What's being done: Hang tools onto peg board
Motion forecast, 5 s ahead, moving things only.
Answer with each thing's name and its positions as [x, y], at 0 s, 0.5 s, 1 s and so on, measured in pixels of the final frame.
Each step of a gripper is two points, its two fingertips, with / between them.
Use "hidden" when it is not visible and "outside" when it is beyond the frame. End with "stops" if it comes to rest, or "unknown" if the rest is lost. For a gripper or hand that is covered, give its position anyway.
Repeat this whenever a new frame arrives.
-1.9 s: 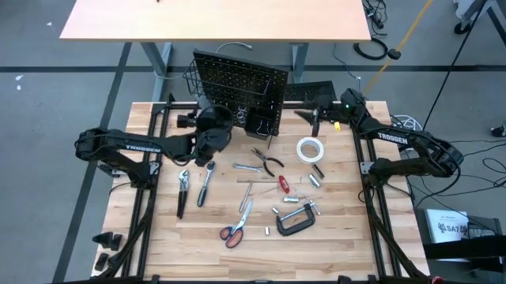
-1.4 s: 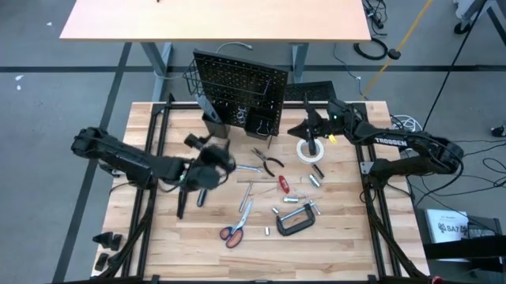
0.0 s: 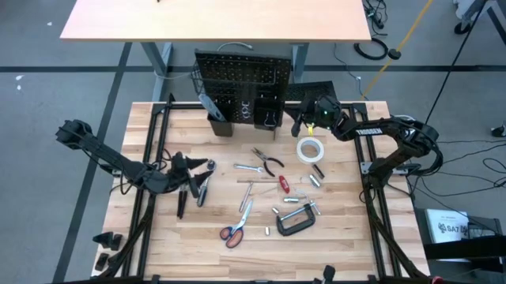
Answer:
robot's left gripper: [208, 159]/[213, 169] [196, 145]/[205, 153] [211, 148]/[217, 159] [212, 161]/[216, 173] [207, 175]/[212, 184] [227, 190]/[231, 200] [231, 207]/[233, 219] [228, 219]/[229, 231] [233, 210]/[235, 222] [240, 187]/[246, 196] [243, 183]/[250, 193]
robot's right gripper: [282, 108]/[282, 108] [288, 113]/[288, 113] [288, 137]/[288, 137] [288, 175]/[288, 175] [284, 188]/[283, 183] [283, 196]/[281, 186] [285, 202]/[283, 193] [286, 207]/[284, 197] [286, 207]/[284, 198] [282, 191]/[283, 181] [283, 191]/[285, 182]

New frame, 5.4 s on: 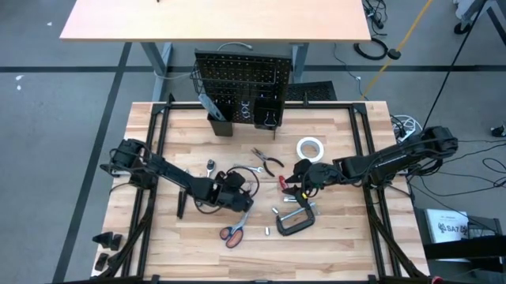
metal socket extension bar: [245, 197] hidden hidden [244, 199] [246, 200] [249, 201] [252, 204] [253, 205] [253, 204] [253, 202] [254, 199]
robot's left gripper: [241, 182]/[250, 190] [241, 184]/[249, 192] [246, 190]/[246, 191] [248, 181]/[248, 182] [247, 191]/[247, 191] [247, 202]/[247, 202] [253, 205]/[253, 205] [253, 205]/[253, 205] [253, 204]/[253, 204] [254, 200]/[254, 200] [254, 200]/[254, 200]
robot's right gripper: [283, 191]/[285, 182] [282, 193]/[285, 184] [282, 193]/[285, 185] [283, 193]/[286, 185] [278, 200]/[278, 190] [265, 202]/[265, 201] [256, 204]/[256, 204] [256, 204]/[256, 204] [255, 203]/[255, 203] [255, 203]/[255, 203] [259, 195]/[259, 195]

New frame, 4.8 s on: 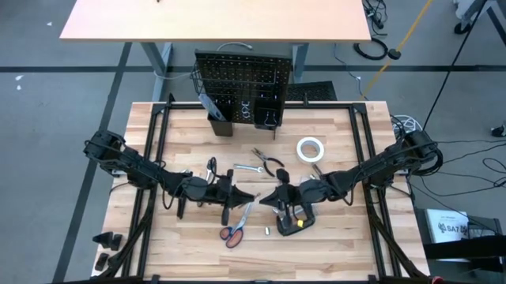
metal socket extension bar: [254, 200] [254, 199] [254, 197] [253, 198] [247, 191] [235, 167] [220, 142] [213, 138] [211, 129] [210, 118] [211, 113]
small metal socket: hidden hidden hidden hidden [253, 184] [237, 158] [219, 130] [210, 126] [205, 116] [202, 105] [202, 100]
robot's left gripper: [254, 199]/[254, 199] [254, 198]/[254, 198] [254, 197]/[254, 197] [254, 197]/[254, 197] [250, 187]/[250, 187] [236, 157]/[236, 157] [221, 135]/[221, 135] [211, 133]/[212, 133] [210, 122]/[210, 122] [204, 109]/[204, 109] [209, 106]/[209, 106]
robot's right gripper: [260, 201]/[260, 201] [259, 195]/[259, 195] [258, 192]/[258, 192] [256, 192]/[256, 192] [271, 191]/[271, 191] [277, 193]/[277, 193] stops

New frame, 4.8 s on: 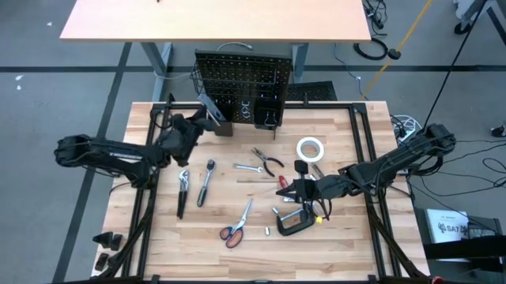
robot's left gripper: [206, 106]/[206, 106] [206, 102]/[206, 102] [209, 100]/[209, 100] [212, 101]/[214, 101] [214, 105]/[220, 106] [233, 137]/[239, 143] [240, 171]/[241, 178] [240, 162]/[241, 169] [244, 162]/[244, 169] [241, 165]/[242, 172] [239, 169]/[239, 169]

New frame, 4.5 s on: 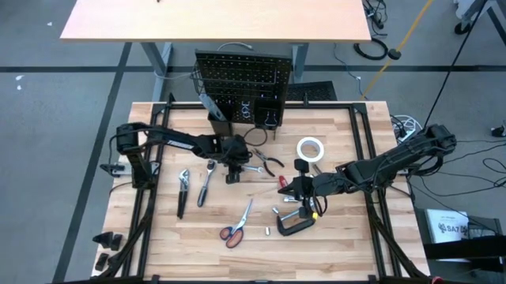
silver combination wrench: [248, 167] [248, 172] [248, 177] [249, 185] [252, 199] [246, 207] [244, 208] [249, 211] [251, 203] [253, 210] [257, 212]
robot's left gripper: [241, 165]/[242, 172] [239, 169]/[239, 169] [236, 170]/[236, 171] [243, 186]/[242, 187] [246, 198]/[246, 199] [243, 208]/[243, 209] [244, 210]/[244, 211] [249, 213]/[248, 214] [251, 203]/[251, 204] [253, 209]/[253, 210] [254, 214]/[254, 215]
robot's right gripper: [278, 191]/[278, 191] [279, 191]/[279, 191] [280, 192]/[280, 192] [280, 192]/[280, 192] [280, 191]/[280, 191] [278, 191]/[278, 191] [268, 195]/[268, 195] [265, 195]/[265, 195] [264, 207]/[262, 196] [264, 212]/[261, 202] [265, 213]/[261, 203]

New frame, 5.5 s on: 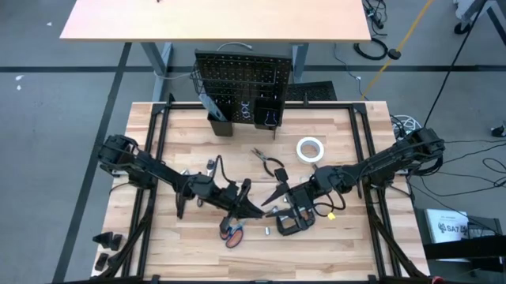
silver combination wrench: [263, 213] [262, 210] [261, 204] [258, 189] [256, 186] [256, 185] [239, 166] [223, 148] [207, 127] [202, 111] [210, 109]
robot's left gripper: [263, 216]/[263, 217] [264, 217]/[263, 219] [263, 196]/[259, 209] [261, 185]/[260, 198] [261, 183]/[260, 192] [260, 187]/[260, 188] [259, 184]/[259, 184] [237, 156]/[237, 156] [208, 120]/[208, 120] [203, 107]/[203, 107] [210, 107]/[210, 107]
robot's right gripper: [266, 215]/[262, 206] [267, 217]/[267, 217] [260, 201]/[260, 200] [258, 186]/[258, 186] [254, 183]/[254, 183] [255, 184]/[255, 183] [263, 187]/[263, 177] [280, 182]/[279, 171] [277, 182]/[277, 171] stops

